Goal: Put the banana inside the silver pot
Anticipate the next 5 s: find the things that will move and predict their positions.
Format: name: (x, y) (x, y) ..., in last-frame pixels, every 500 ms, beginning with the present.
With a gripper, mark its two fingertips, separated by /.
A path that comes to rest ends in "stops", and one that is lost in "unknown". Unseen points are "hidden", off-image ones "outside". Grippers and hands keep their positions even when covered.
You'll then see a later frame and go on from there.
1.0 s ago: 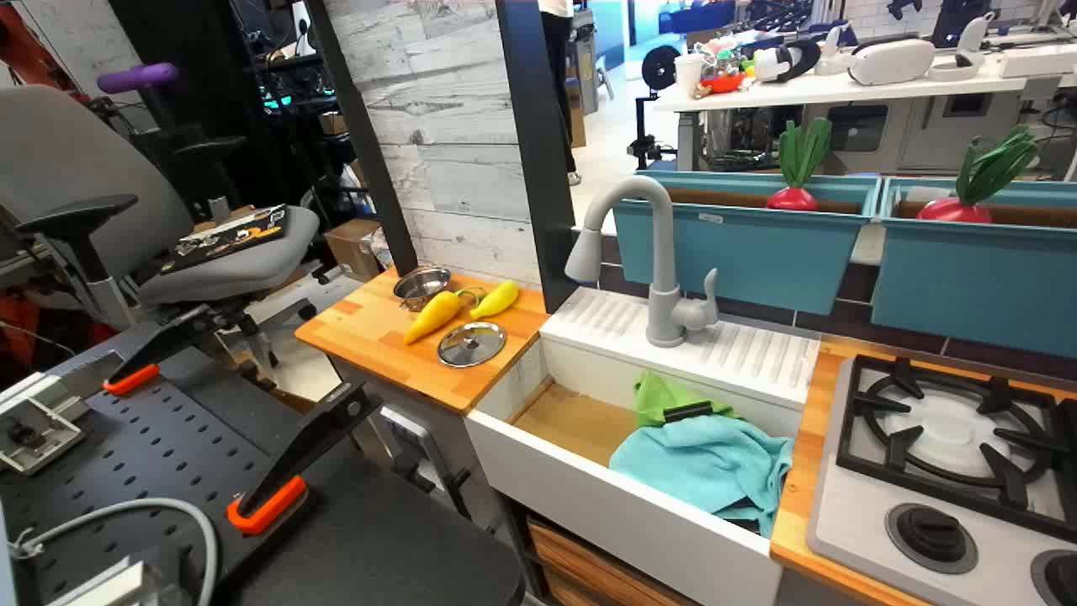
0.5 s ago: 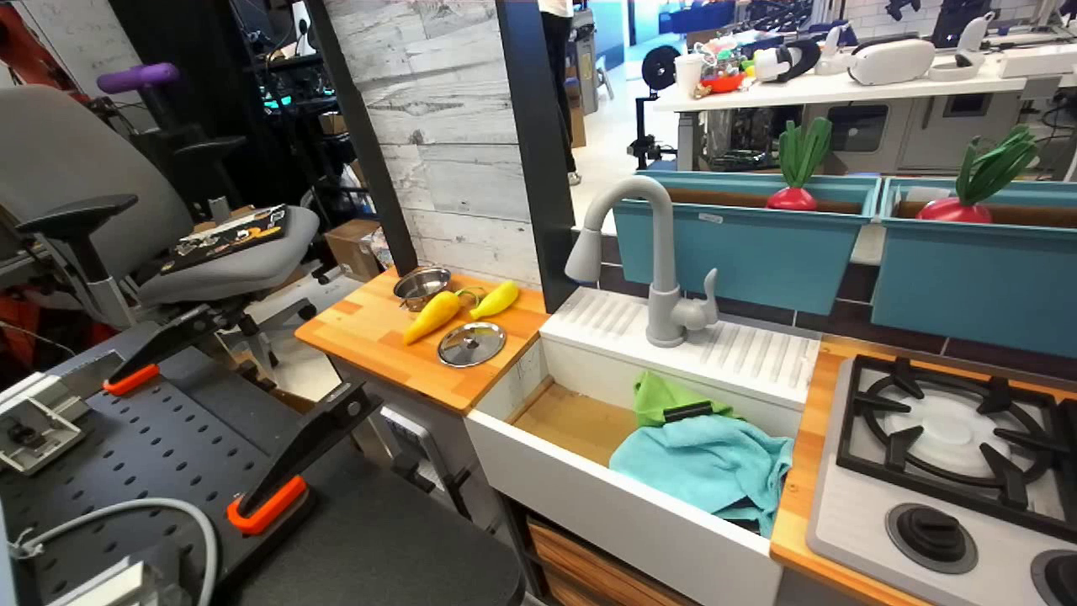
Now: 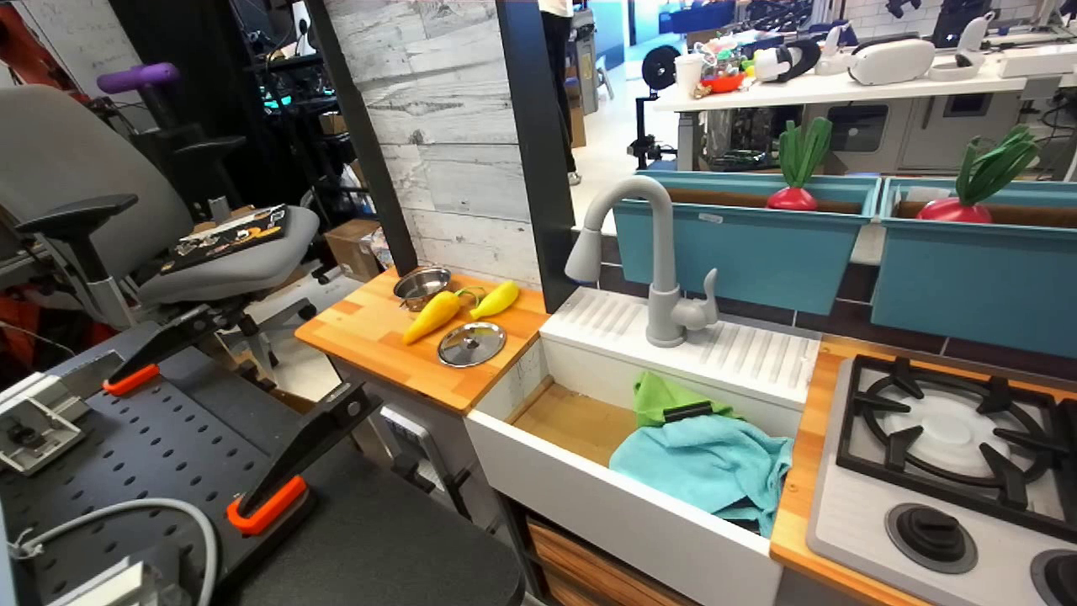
gripper: outside outside/(275, 23) (423, 152)/(356, 140) (462, 232)/(404, 211) (475, 268)/(419, 248) (477, 269)/(423, 249) (465, 295)/(417, 274) (469, 299)/(424, 279) (491, 290)/(448, 270) (496, 303)/(459, 283) (499, 311)/(471, 295)

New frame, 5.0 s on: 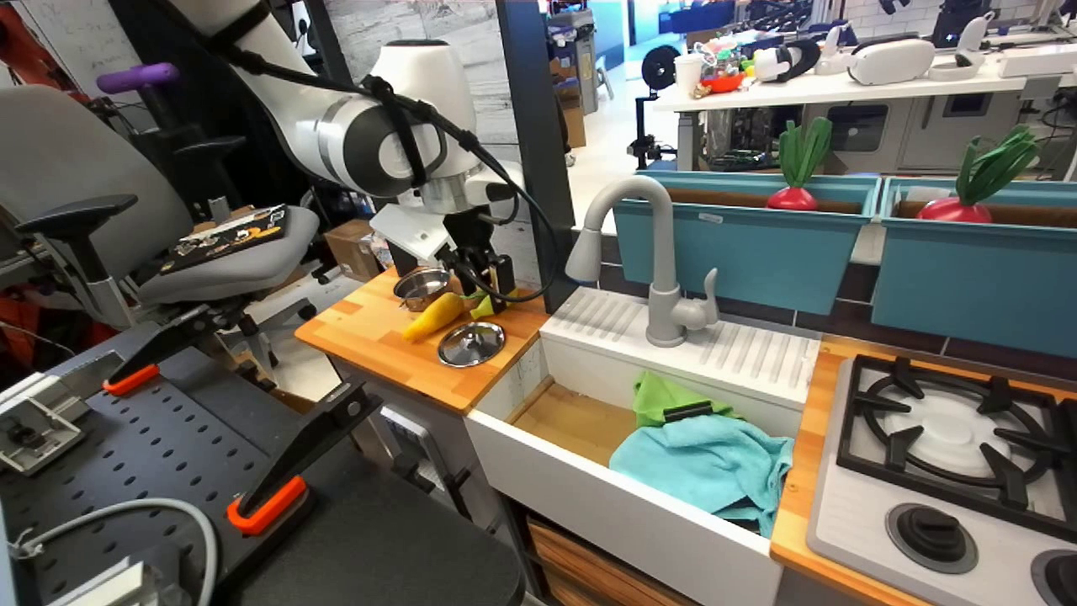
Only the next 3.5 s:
yellow-green toy banana: (493, 301) (488, 301) (481, 300) (456, 291) (431, 283) (415, 279) (417, 284) (420, 288)
tapered orange-yellow toy vegetable: (436, 315) (437, 315) (433, 315) (424, 317) (416, 319) stops
gripper: (499, 311)/(471, 295) (494, 312)/(483, 305) (487, 310)/(476, 305) (461, 288)/(450, 284) (438, 273)/(427, 271) (419, 284)/(406, 283) (422, 287)/(404, 286) (433, 285)/(394, 283)

